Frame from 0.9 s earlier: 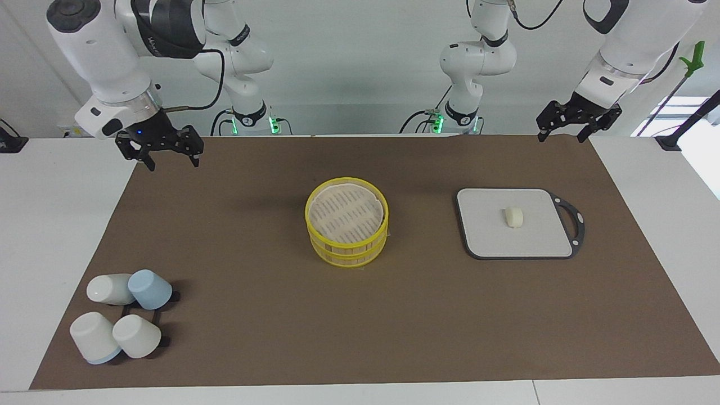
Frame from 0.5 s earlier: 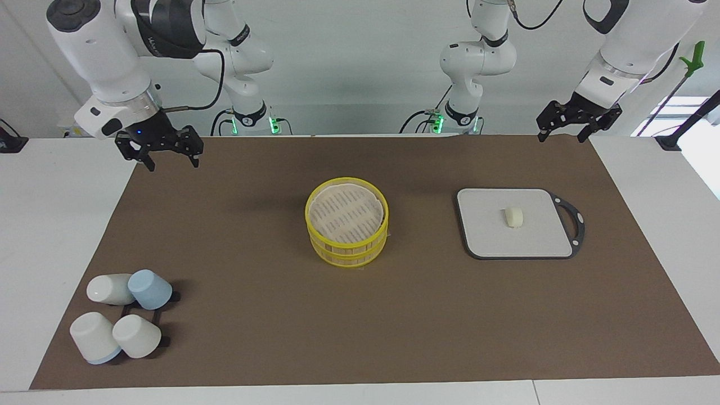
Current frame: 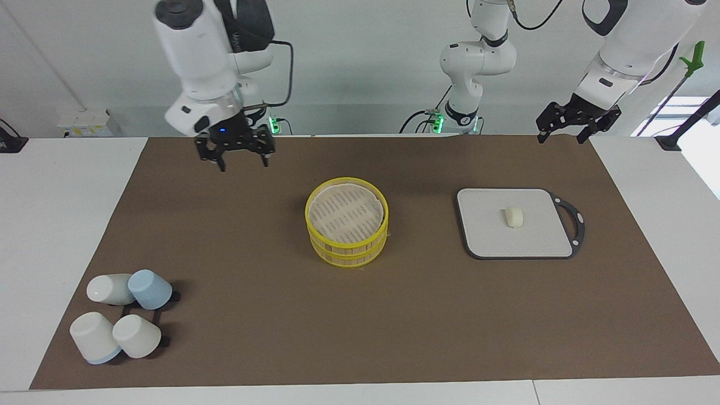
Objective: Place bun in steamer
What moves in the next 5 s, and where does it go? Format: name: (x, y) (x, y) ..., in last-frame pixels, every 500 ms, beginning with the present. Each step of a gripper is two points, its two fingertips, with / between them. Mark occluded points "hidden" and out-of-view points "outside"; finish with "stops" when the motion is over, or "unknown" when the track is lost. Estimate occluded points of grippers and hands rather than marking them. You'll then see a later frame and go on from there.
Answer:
yellow steamer lid: (347, 215) (347, 215) (347, 215) (347, 215) (293, 217) (171, 221) (134, 219) (131, 216) (139, 216) (254, 204) (323, 213)
small white bun: (514, 217) (514, 217) (514, 217) (515, 218) (520, 214) (452, 205) (396, 210) (358, 219) (358, 219) (358, 219) hidden
robot's left gripper: (542, 141)/(579, 141) (515, 183)/(547, 184) (502, 211)/(530, 213) (507, 218)/(520, 219) (513, 215)/(521, 215) (456, 205)/(464, 204) (363, 213)/(371, 211) (349, 223)/(361, 220) (356, 219)/(384, 211) (488, 183)/(519, 176) (540, 161)/(575, 160)
robot's right gripper: (226, 170)/(265, 165) (354, 200)/(388, 197) (364, 214)/(396, 211) (374, 213)/(390, 212) (357, 212)/(360, 212) (216, 200)/(220, 200) (176, 199)/(179, 198) (177, 199)/(180, 198) (180, 198)/(183, 197) (300, 191)/(303, 190) (364, 203)/(367, 202)

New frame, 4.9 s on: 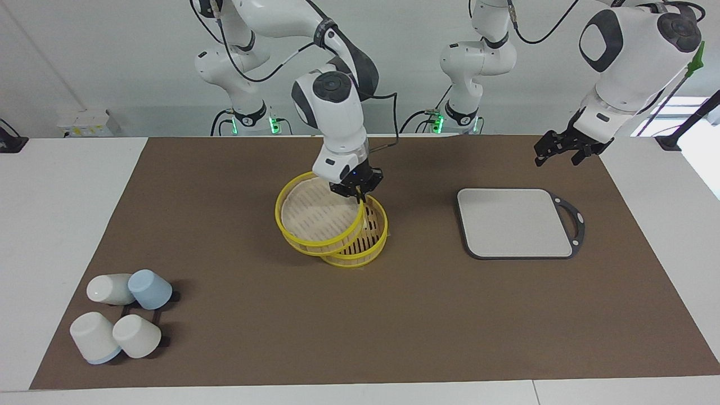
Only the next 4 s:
yellow steamer lid: (321, 213) (335, 213) (344, 213) stops
robot's left gripper: (539, 164)/(573, 163) (543, 147)/(579, 146) stops
robot's right gripper: (357, 201)/(360, 201) (376, 202)/(379, 201) (382, 210)/(384, 209) (385, 211)/(388, 211) (386, 213)/(388, 212) (363, 215)/(390, 211) (216, 183)/(254, 179) (188, 157)/(227, 153) (175, 162)/(216, 161)

